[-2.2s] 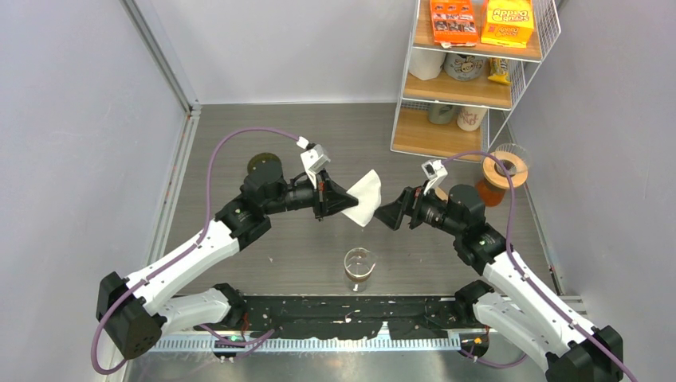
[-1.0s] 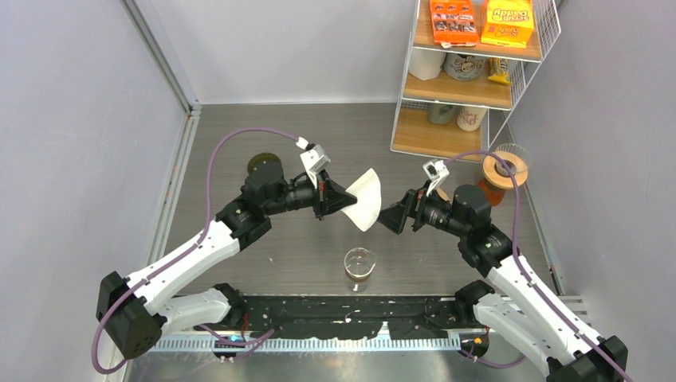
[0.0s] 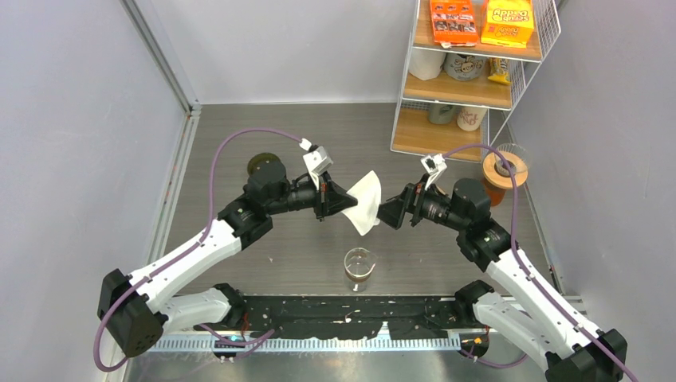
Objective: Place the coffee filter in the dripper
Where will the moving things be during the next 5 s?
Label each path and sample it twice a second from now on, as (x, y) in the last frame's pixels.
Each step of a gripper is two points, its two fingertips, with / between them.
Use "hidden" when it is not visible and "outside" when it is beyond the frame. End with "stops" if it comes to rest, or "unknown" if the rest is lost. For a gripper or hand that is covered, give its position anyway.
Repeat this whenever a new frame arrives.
white paper coffee filter: (364, 203) (365, 204) (367, 206) (371, 209) (375, 209) (378, 199) (381, 189) (382, 184) (380, 182) (376, 183) (370, 186)
robot's left gripper: (357, 199)/(357, 200) (360, 204)/(361, 205) (363, 203)/(363, 204) (365, 208)/(366, 209) (366, 211)/(366, 211) (366, 202)/(369, 214) (339, 177)/(361, 193) (355, 179)/(380, 195) (351, 180)/(378, 194) (343, 175)/(372, 187) (346, 173)/(370, 183)
robot's right gripper: (371, 210)/(386, 201) (367, 202)/(380, 194) (369, 209)/(378, 203) (371, 209)/(375, 200) (372, 206)/(373, 205) (375, 204)/(375, 203) (386, 183)/(387, 183) (386, 179)/(387, 179) (379, 180)/(380, 180) (376, 182)/(377, 182) (372, 183)/(373, 183)

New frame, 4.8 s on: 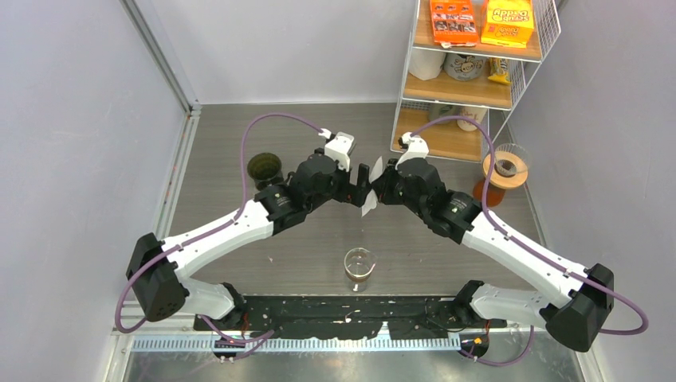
white paper coffee filter: (372, 187) (368, 185) (363, 186) (362, 186) (367, 188) (399, 178) (446, 158) (484, 152) (515, 149) stops
robot's left gripper: (343, 174)/(371, 186) (353, 176)/(364, 181) (353, 176)/(353, 176) (346, 174)/(347, 174) (352, 182)/(359, 186) (340, 173)/(367, 192) (303, 158)/(333, 168) (294, 162)/(322, 170) stops
robot's right gripper: (373, 184)/(374, 184) (371, 180)/(372, 180) (373, 185)/(374, 185) (380, 187)/(381, 187) (380, 188)/(380, 188) (386, 186)/(387, 186) (456, 160)/(457, 160) (516, 142)/(517, 142) (525, 150)/(525, 150) (526, 157)/(527, 157) (529, 161)/(530, 161)

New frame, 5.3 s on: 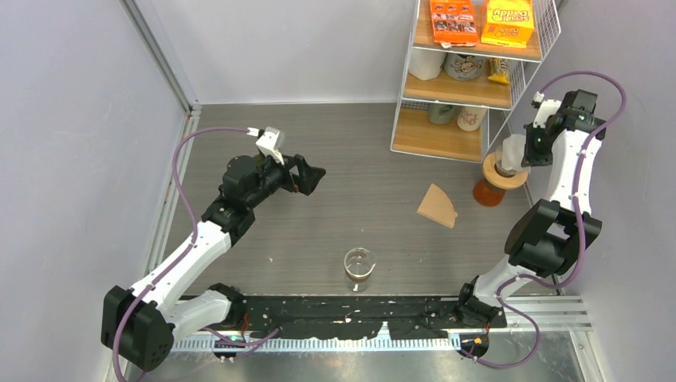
robot's right gripper: (524, 164)/(525, 164) (522, 162)/(526, 162) (523, 149)/(538, 150) (523, 136)/(539, 137) (502, 129)/(513, 131) (510, 148)/(516, 150) (520, 157)/(525, 158) (513, 159)/(517, 161) (511, 162)/(516, 163) stops

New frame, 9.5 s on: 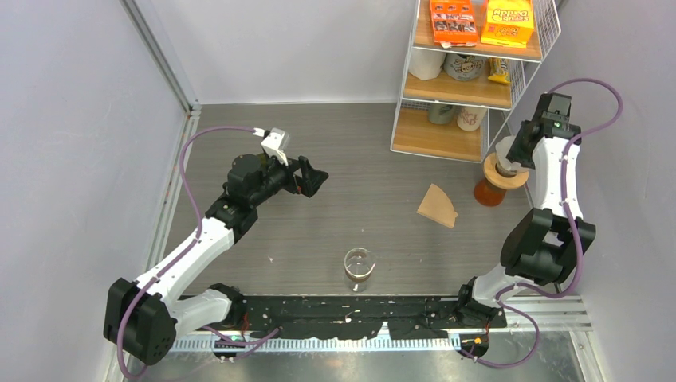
dark green dripper: (266, 172) (266, 172) (266, 172) hidden (266, 172) (266, 172) (267, 172) (270, 169) (281, 169) (311, 199) (343, 251)
robot's left gripper: (303, 163)/(327, 173) (303, 163)/(327, 173) (298, 160)/(324, 168) (282, 181)/(310, 181) (260, 197)/(290, 191) (233, 183)/(256, 166) (242, 175)/(259, 162) (253, 168)/(256, 166) (261, 167)/(262, 166) (301, 185)/(302, 185) (335, 237)/(335, 238)
robot's right gripper: (513, 161)/(522, 164) (515, 147)/(533, 154) (493, 150)/(529, 162) (431, 187)/(463, 189) (420, 186)/(449, 188) (418, 184)/(447, 184) (418, 184)/(447, 185) (417, 184)/(447, 185) (417, 185)/(446, 185) (412, 188)/(441, 188) (411, 190)/(439, 189)

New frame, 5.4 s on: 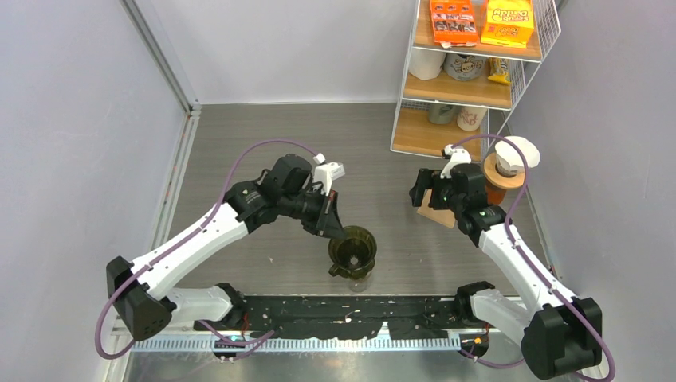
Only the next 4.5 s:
robot's left gripper: (345, 236)/(345, 236) (349, 237)/(349, 238) (350, 231)/(351, 231) (346, 230)/(354, 235) (336, 214)/(357, 231) (263, 165)/(293, 161) (268, 171)/(295, 165) (271, 174)/(298, 171) (270, 175)/(296, 171) (262, 173)/(289, 169)
robot's right gripper: (411, 192)/(439, 192) (411, 192)/(439, 192) (411, 193)/(439, 193) (411, 193)/(439, 193) (412, 193)/(441, 193) (419, 192)/(448, 195) (425, 209)/(454, 214) (419, 205)/(447, 214) (422, 200)/(445, 211) (410, 204)/(434, 213)

